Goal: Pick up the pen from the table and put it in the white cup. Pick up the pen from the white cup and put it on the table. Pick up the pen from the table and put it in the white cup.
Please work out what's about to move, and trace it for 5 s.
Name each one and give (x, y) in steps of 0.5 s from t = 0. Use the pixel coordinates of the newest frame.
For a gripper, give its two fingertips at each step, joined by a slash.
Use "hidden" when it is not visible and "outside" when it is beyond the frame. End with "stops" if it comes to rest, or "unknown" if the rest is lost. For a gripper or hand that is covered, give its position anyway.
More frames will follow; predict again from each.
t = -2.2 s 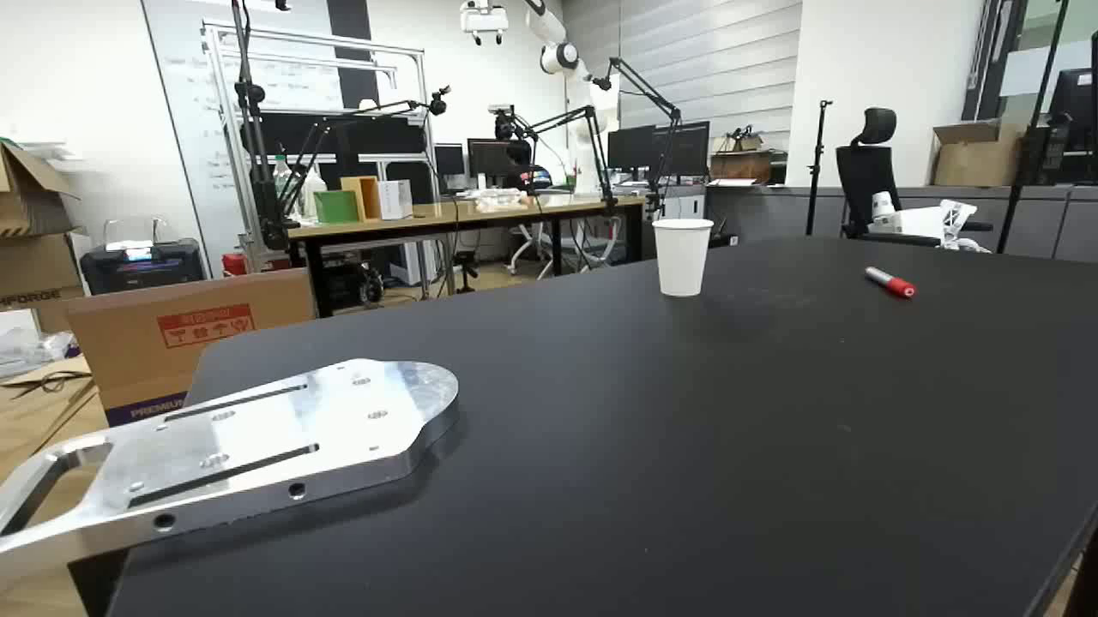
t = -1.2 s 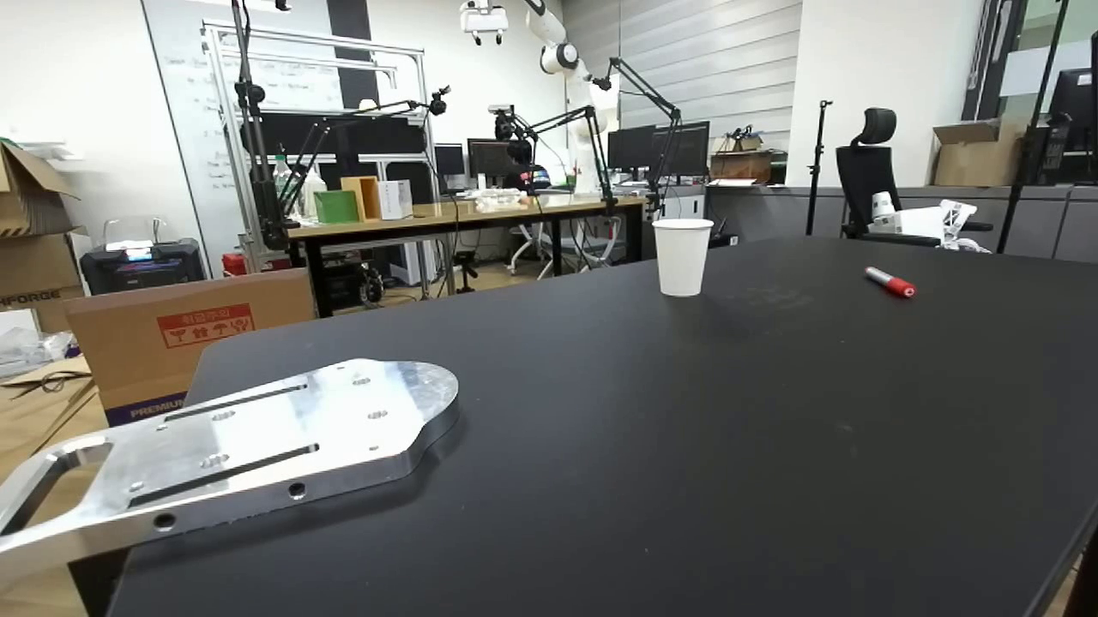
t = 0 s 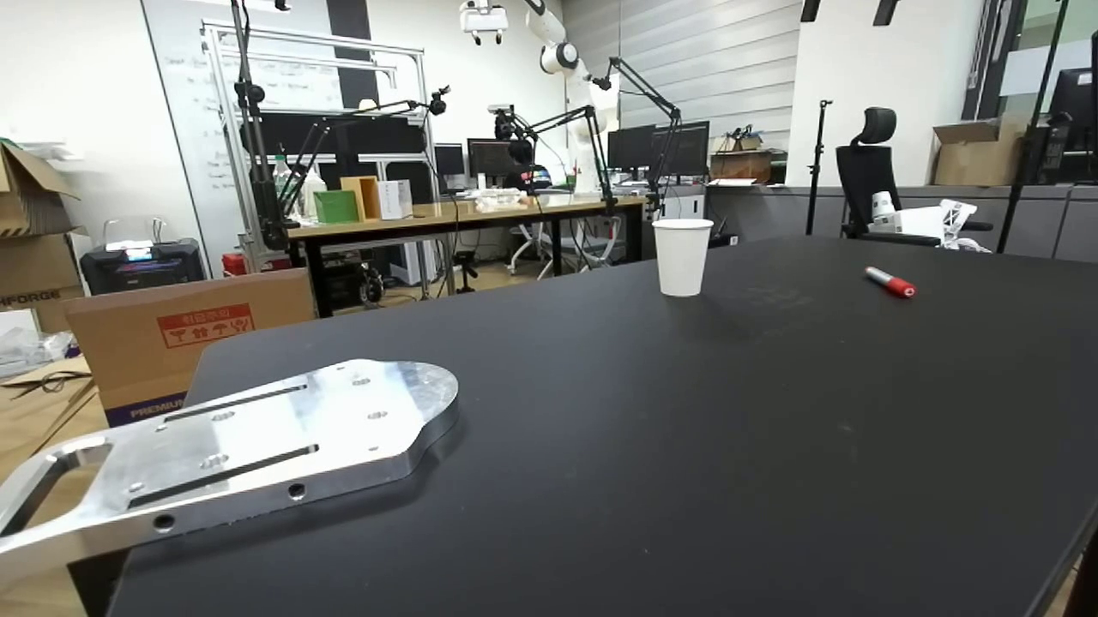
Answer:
red and silver marker pen: (890, 283) (890, 283) (890, 283) (890, 283) (890, 283) (890, 283) (890, 283) (890, 283) (890, 283) (886, 279) (849, 231)
gripper: (876, 24)/(810, 20) (920, 37)/(843, 35) (945, 35)/(863, 34) (948, 47)/(867, 46) (963, 133)/(889, 125) (948, 213)/(877, 205) (921, 253)/(853, 246) (913, 277)/(846, 270) (911, 289)/(860, 285) (895, 287)/(879, 286) (858, 248)/(843, 247)

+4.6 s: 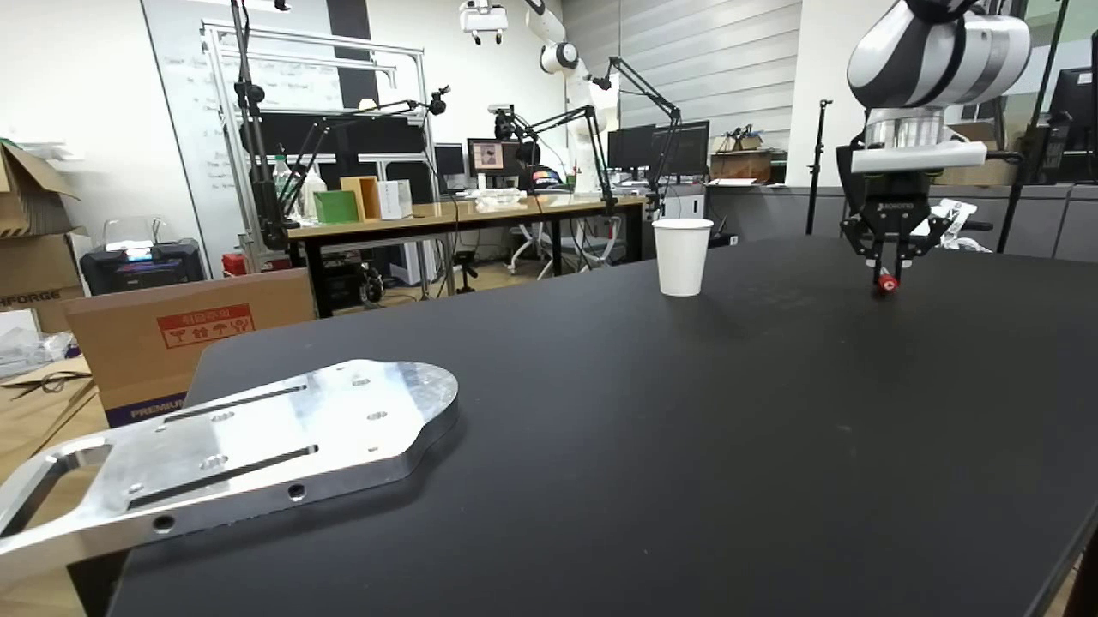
red and silver marker pen: (885, 278) (838, 220) (778, 171) (723, 141) (693, 160) (683, 181) (681, 204) (678, 249) stops
gripper: (893, 285)/(878, 284) (845, 236)/(830, 234) (784, 180)/(770, 177) (722, 144)/(711, 142) (693, 166)/(682, 163) (683, 185)/(673, 182) (681, 206)/(672, 202) (686, 215)/(665, 206) (697, 199)/(657, 183) (698, 198)/(658, 182) (697, 218)/(655, 201)

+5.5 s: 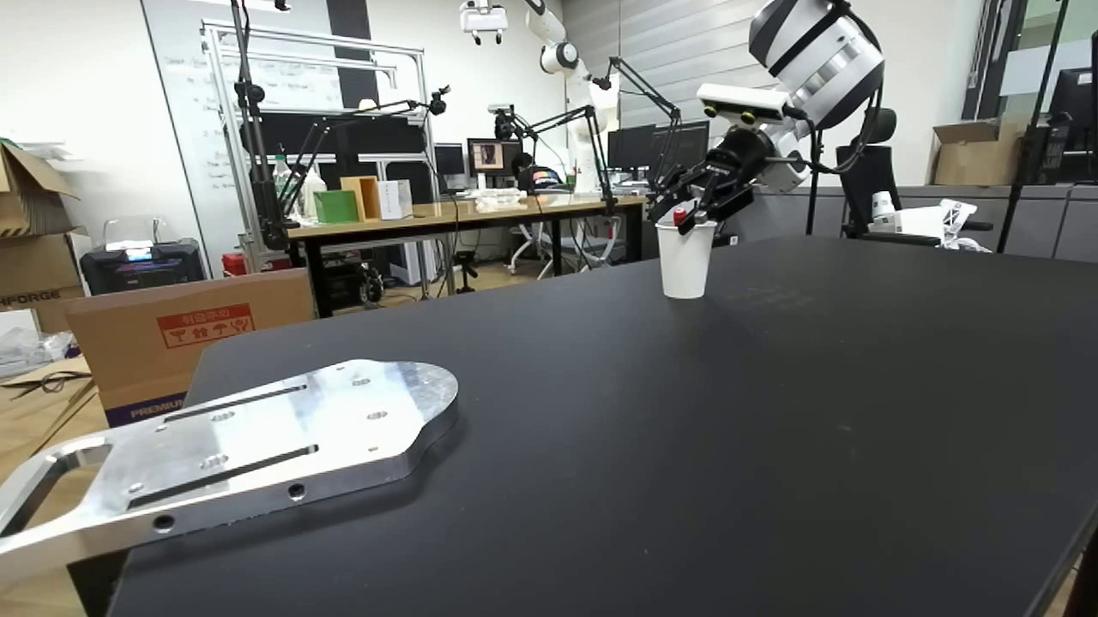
red and silver marker pen: (683, 250) (675, 233) (668, 207) (668, 161) (677, 144) (687, 126) (690, 206) (743, 284) (780, 324) (802, 353) (812, 368)
gripper: (680, 233)/(653, 221) (668, 224)/(658, 220) (667, 191)/(657, 186) (663, 118)/(652, 114) (697, 57)/(682, 52) (715, 95)/(695, 89) (724, 214)/(705, 210) (786, 311)/(769, 310) (837, 355)/(820, 356) (860, 388)/(844, 391) (881, 373)/(836, 383)

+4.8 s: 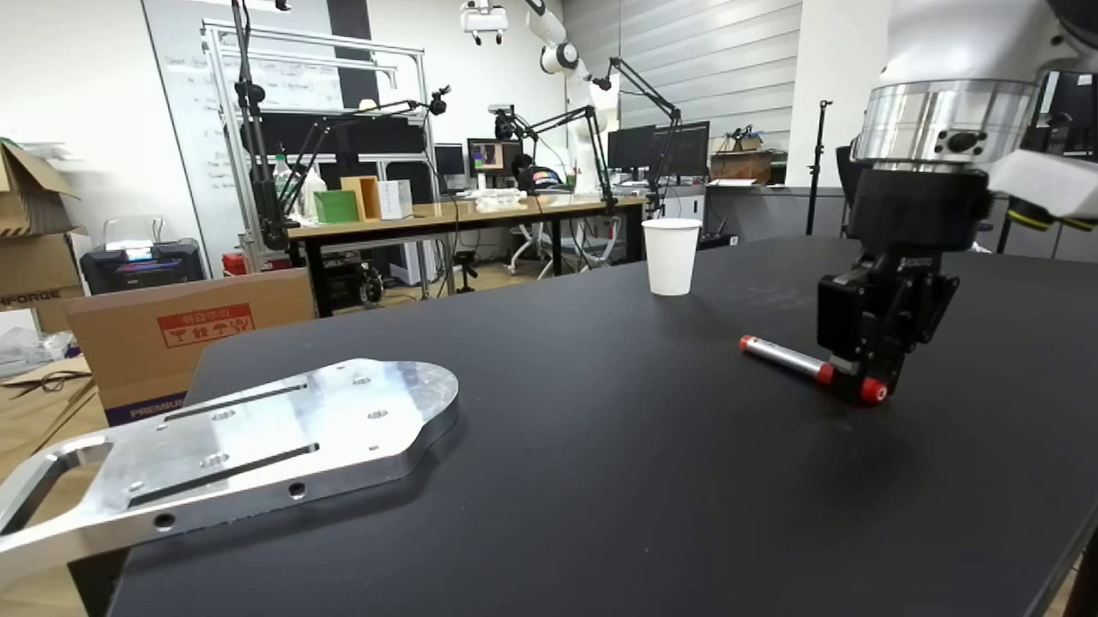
red and silver marker pen: (813, 368) (811, 369) (808, 370) (810, 370) (804, 364) (761, 313) (719, 263) (684, 219) (680, 202) (676, 186) (673, 175)
gripper: (876, 388)/(844, 396) (875, 343)/(812, 353) (834, 328)/(767, 335) (805, 352)/(739, 360) (765, 356)/(729, 359) (742, 336)/(729, 336) (691, 263)/(678, 261) (668, 190)/(656, 187) (665, 153)/(654, 150) stops

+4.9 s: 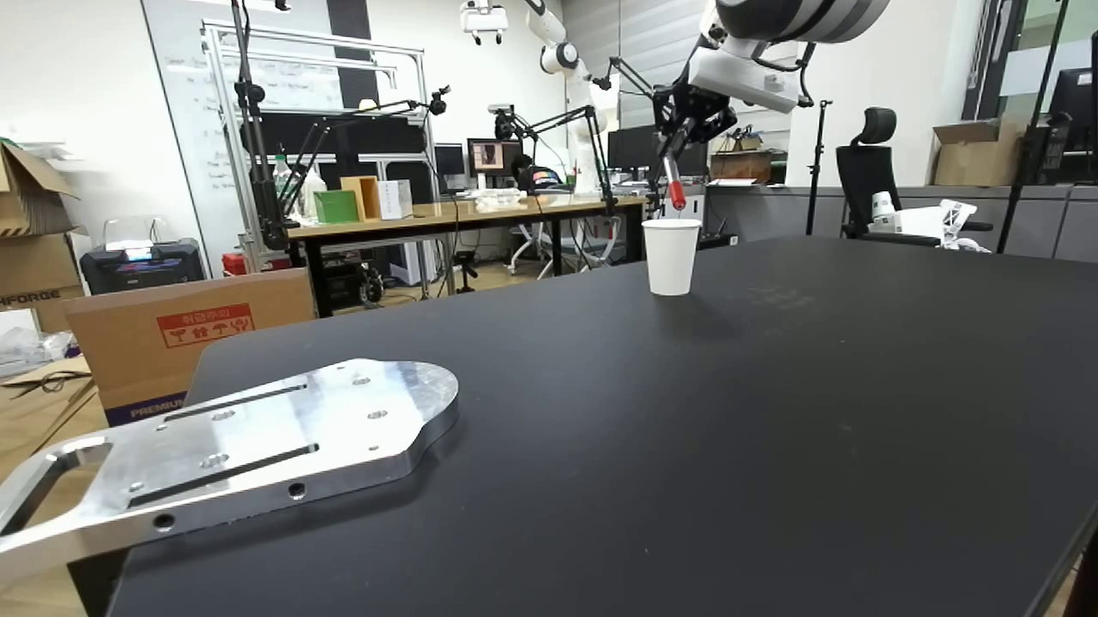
red and silver marker pen: (673, 173) (673, 179) (673, 187) (673, 198) (673, 204) (673, 205) (673, 205) (671, 207) (668, 212) (667, 214) (668, 221)
gripper: (671, 157)/(660, 154) (671, 161)/(661, 158) (673, 168)/(663, 165) (672, 177)/(662, 175) (673, 184)/(663, 182) (673, 184)/(663, 182) (673, 184)/(663, 182) (672, 188)/(662, 186) (668, 191)/(658, 189) stops

